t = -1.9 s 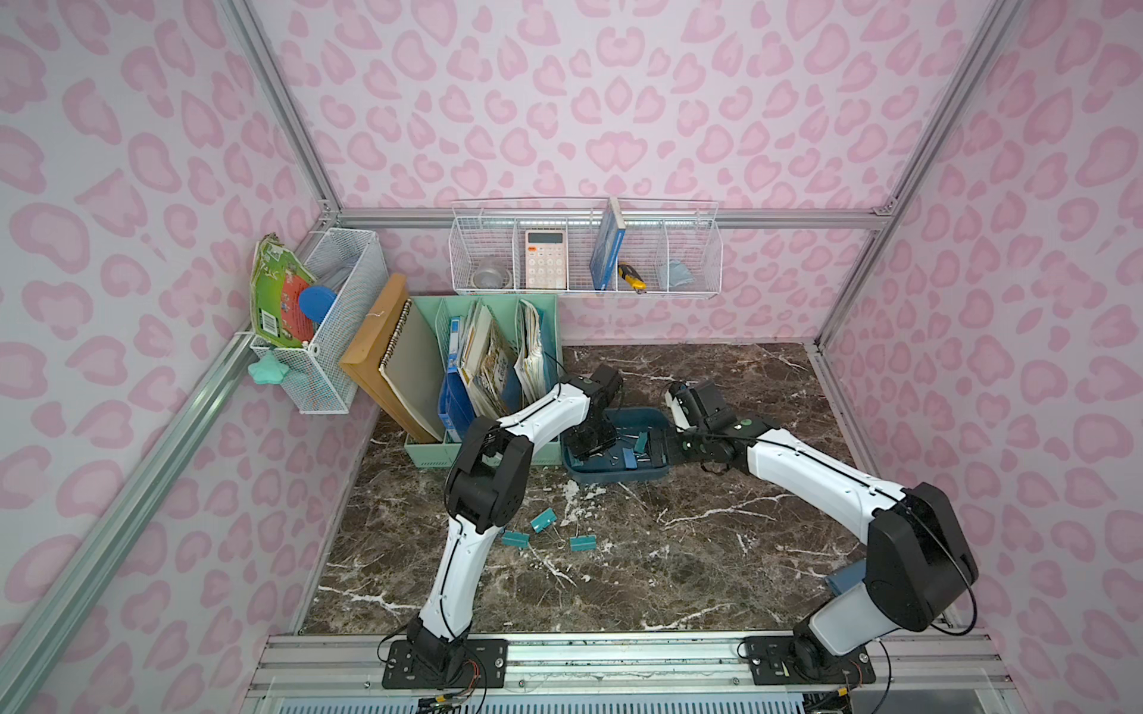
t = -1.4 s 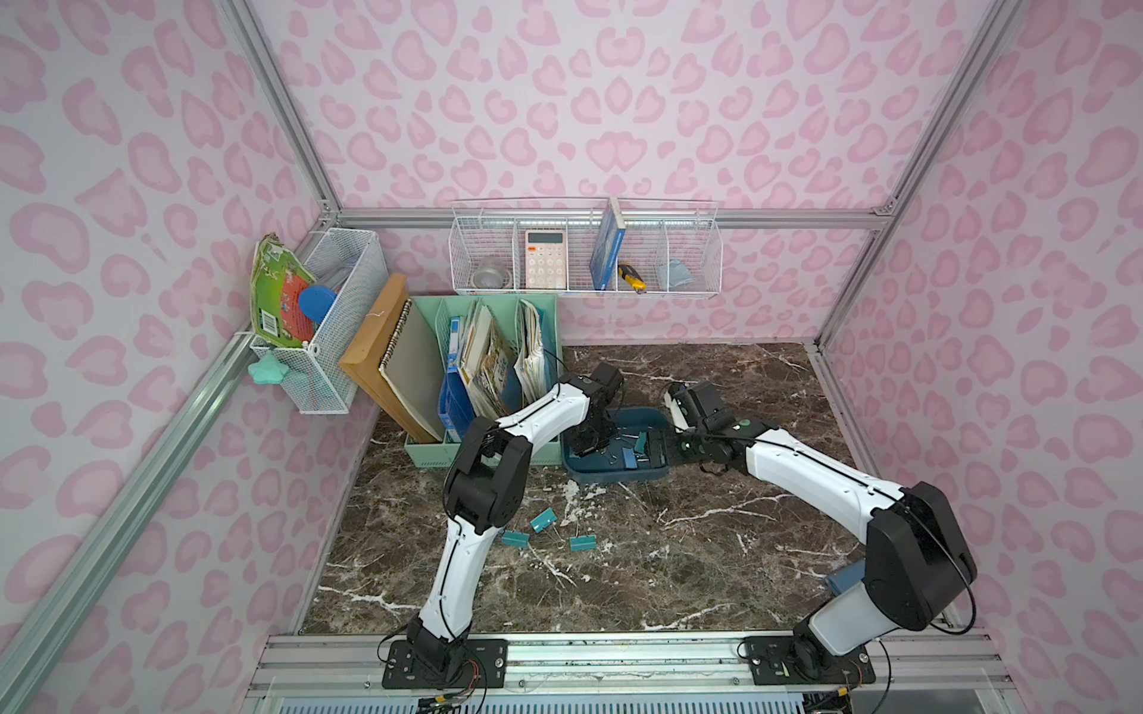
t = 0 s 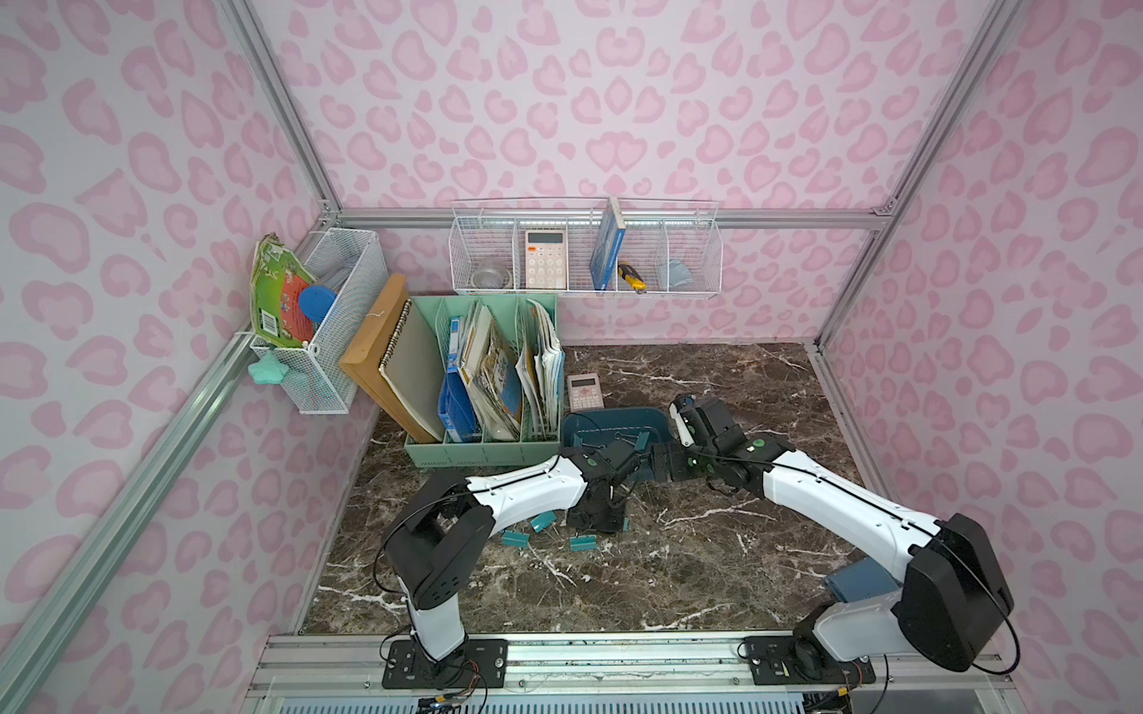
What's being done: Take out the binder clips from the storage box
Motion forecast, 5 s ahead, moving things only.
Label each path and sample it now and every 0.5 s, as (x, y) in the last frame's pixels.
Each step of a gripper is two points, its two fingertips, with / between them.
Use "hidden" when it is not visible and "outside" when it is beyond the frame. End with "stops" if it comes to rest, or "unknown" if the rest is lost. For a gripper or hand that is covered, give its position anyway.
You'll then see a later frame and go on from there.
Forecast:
teal binder clip: hidden hidden (577, 448) hidden hidden hidden (630, 489) hidden hidden (650, 523) (650, 523)
left gripper: (607, 528)/(621, 527) (591, 482)/(593, 462) (543, 452)/(539, 434) (540, 450)/(535, 433) (538, 449)/(532, 431) (538, 445)/(531, 428) (538, 442)/(531, 424) (538, 444)/(530, 426) (538, 446)/(530, 428) (535, 445)/(528, 427) (531, 438)/(524, 420)
right gripper: (654, 477)/(654, 452) (634, 455)/(630, 436) (591, 453)/(580, 437) (597, 458)/(586, 443) (605, 467)/(596, 453) (619, 482)/(612, 469) (632, 497)/(628, 486) (644, 525)/(640, 513) (644, 537)/(639, 523) (645, 496)/(634, 481) (642, 444)/(625, 439)

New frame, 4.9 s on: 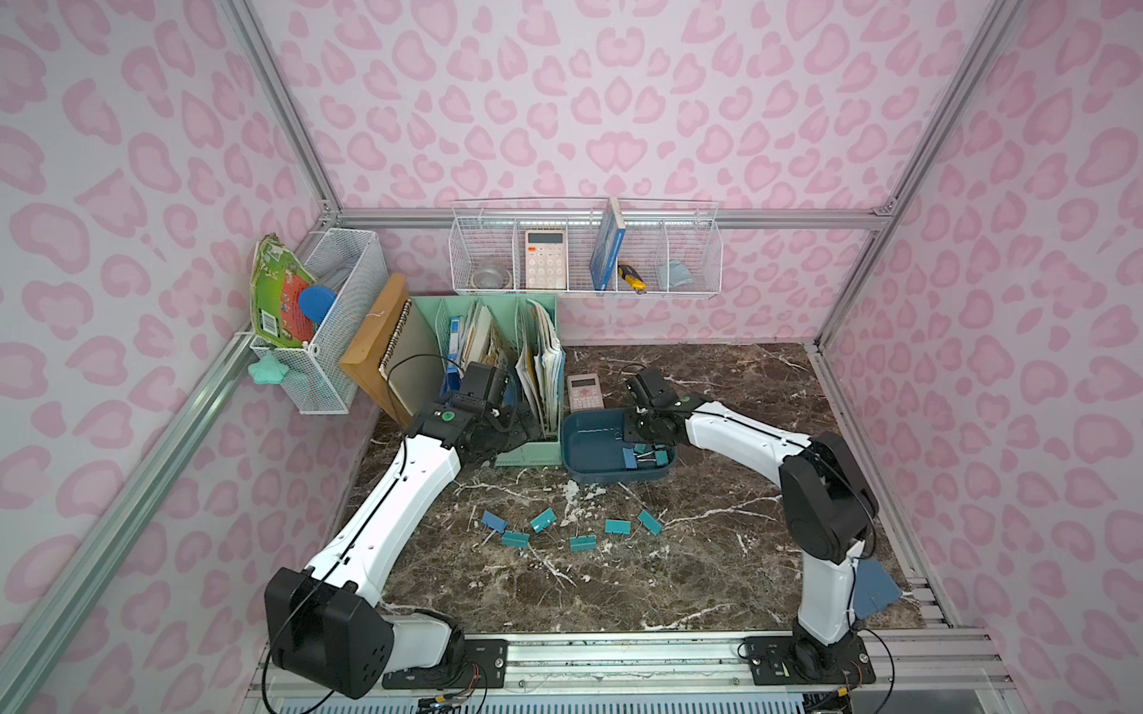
teal binder clip: (643, 444) (643, 444) hidden hidden hidden hidden hidden (621, 443) hidden hidden (598, 430)
right gripper: (645, 444)/(629, 439) (630, 441)/(611, 437) (630, 445)/(612, 441) (630, 449)/(613, 444) (632, 450)/(616, 444) (634, 446)/(618, 442) (635, 443)/(620, 439) (623, 440)/(608, 436) (595, 449)/(580, 444) (615, 455)/(600, 450) (618, 440)/(604, 435)

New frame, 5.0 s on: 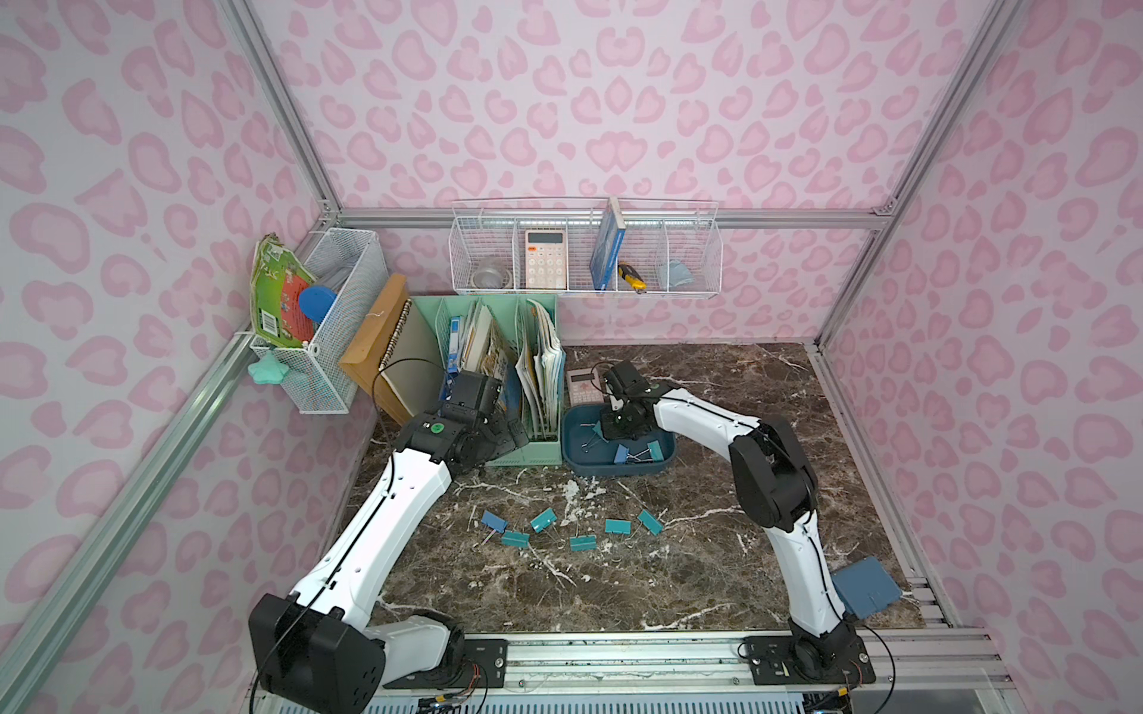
left gripper: (520, 446)/(513, 428) (518, 448)/(511, 430) (516, 449)/(509, 432) (516, 450)/(509, 432) (516, 450)/(509, 432) (513, 455)/(506, 437) (509, 460)/(502, 442) (509, 461)/(502, 443) (531, 458)/(524, 440) (559, 453)/(552, 436) (590, 445)/(585, 427)
right gripper: (618, 439)/(604, 434) (604, 444)/(588, 440) (595, 448)/(579, 443) (613, 451)/(597, 446) (604, 441)/(588, 437) (597, 446)/(581, 440) (597, 443)/(580, 438) (600, 447)/(585, 444) (634, 475)/(624, 467) (668, 506)/(662, 493) (676, 532)/(670, 515)

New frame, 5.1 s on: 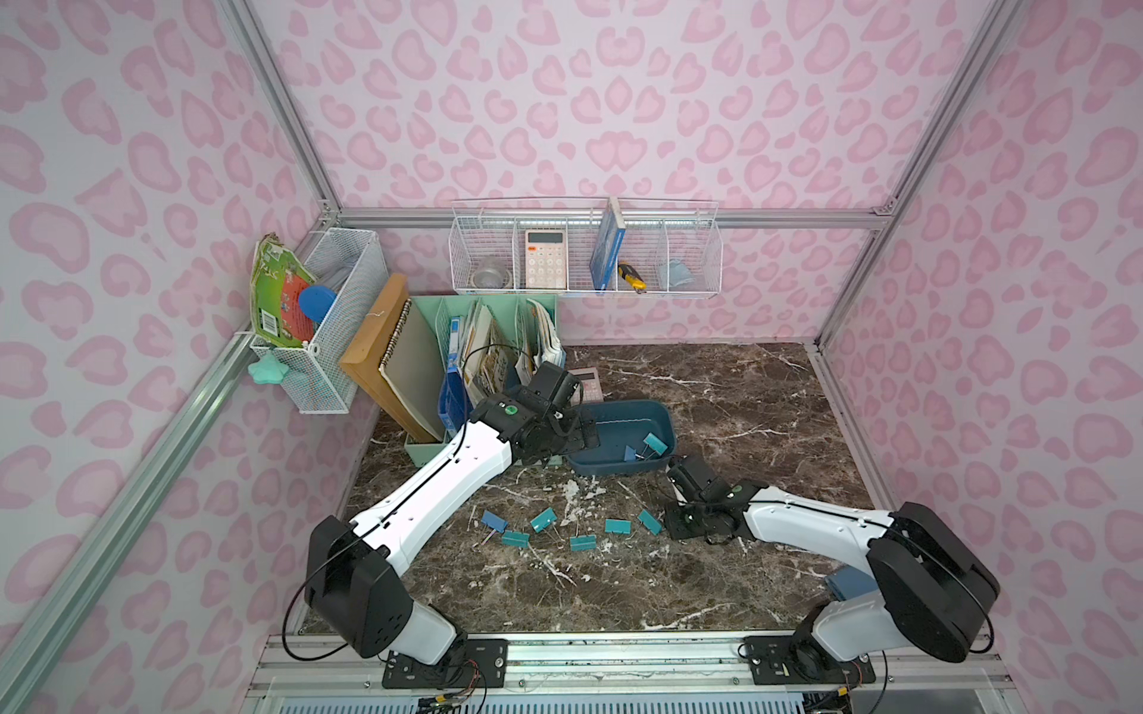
blue binder clip: (630, 453) (630, 453) (630, 453) (633, 453) (611, 445) (596, 441) stops
left gripper: (593, 444)/(588, 427) (596, 436)/(613, 430) (605, 432)/(632, 429) (629, 443)/(650, 441) (610, 438)/(628, 437) (592, 436)/(611, 434) (588, 438)/(607, 436) (588, 439)/(607, 437) (589, 425)/(604, 423) (589, 436)/(605, 434) (590, 439)/(605, 437)
right gripper: (675, 532)/(670, 514) (672, 480)/(671, 455) (679, 459)/(679, 433) (680, 454)/(680, 427) (678, 453)/(678, 427) (659, 452)/(659, 428) (652, 452)/(652, 428) (652, 452)/(652, 428) (655, 453)/(655, 430) (660, 465)/(660, 439) (663, 470)/(663, 443)

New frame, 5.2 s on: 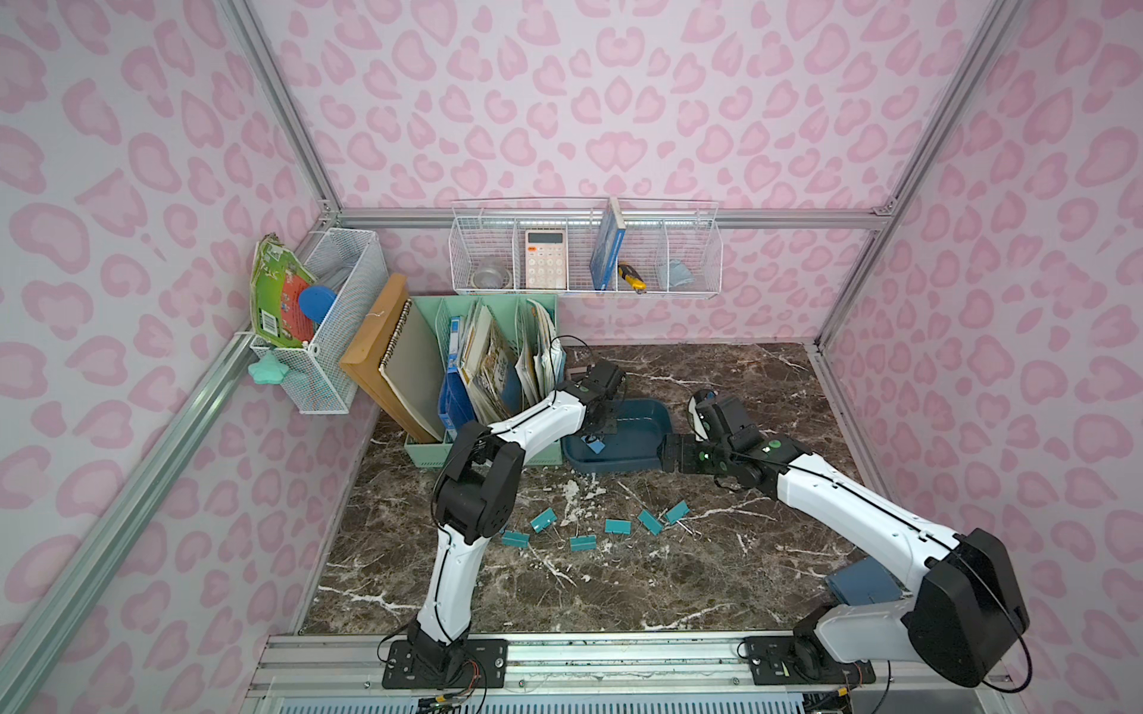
left gripper: (591, 434)/(605, 432) (601, 430)/(612, 424) (609, 427)/(618, 418) (607, 427)/(618, 418) (609, 426)/(620, 417) (607, 421)/(617, 410) (606, 416)/(613, 405) (593, 443)/(602, 432) (520, 503)/(529, 494) (454, 543)/(466, 536) (444, 547)/(460, 537)
right gripper: (664, 468)/(664, 441) (656, 457)/(653, 435) (647, 447)/(641, 429) (632, 441)/(625, 425) (625, 439)/(620, 423) (624, 439)/(618, 423) (630, 447)/(623, 431) (654, 448)/(647, 428) (653, 458)/(645, 438) (620, 448)/(610, 430) (606, 444)/(596, 429)

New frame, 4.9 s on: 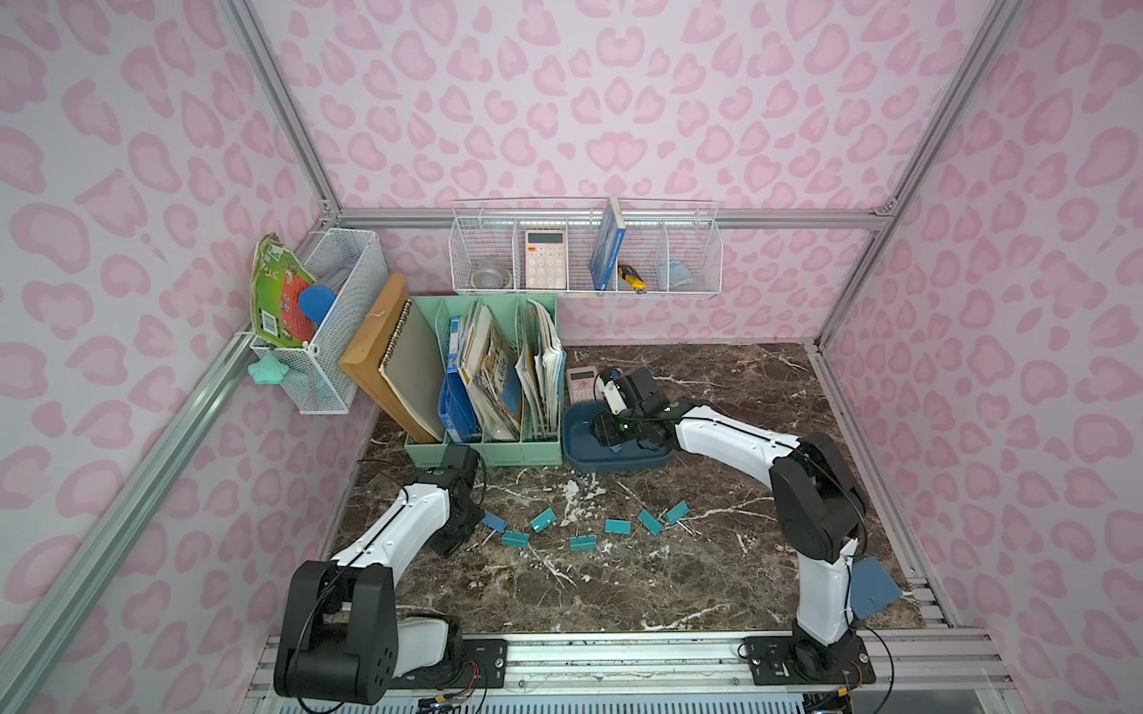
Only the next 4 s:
blue binder clip: (609, 441) (604, 446) (642, 430) (730, 517) (729, 528) stops
left gripper: (445, 548)/(459, 539) (443, 543)/(464, 530) (460, 498)/(488, 478) (489, 473)/(513, 452) (489, 473)/(512, 452) (481, 475)/(504, 456) (459, 476)/(481, 468) stops
right gripper: (605, 444)/(595, 428) (609, 443)/(600, 432) (649, 431)/(642, 420) (730, 510)/(718, 506) (718, 511)/(696, 504) (705, 483)/(688, 470) (755, 468)/(763, 462) (765, 465)/(786, 462) (755, 468)/(779, 464)

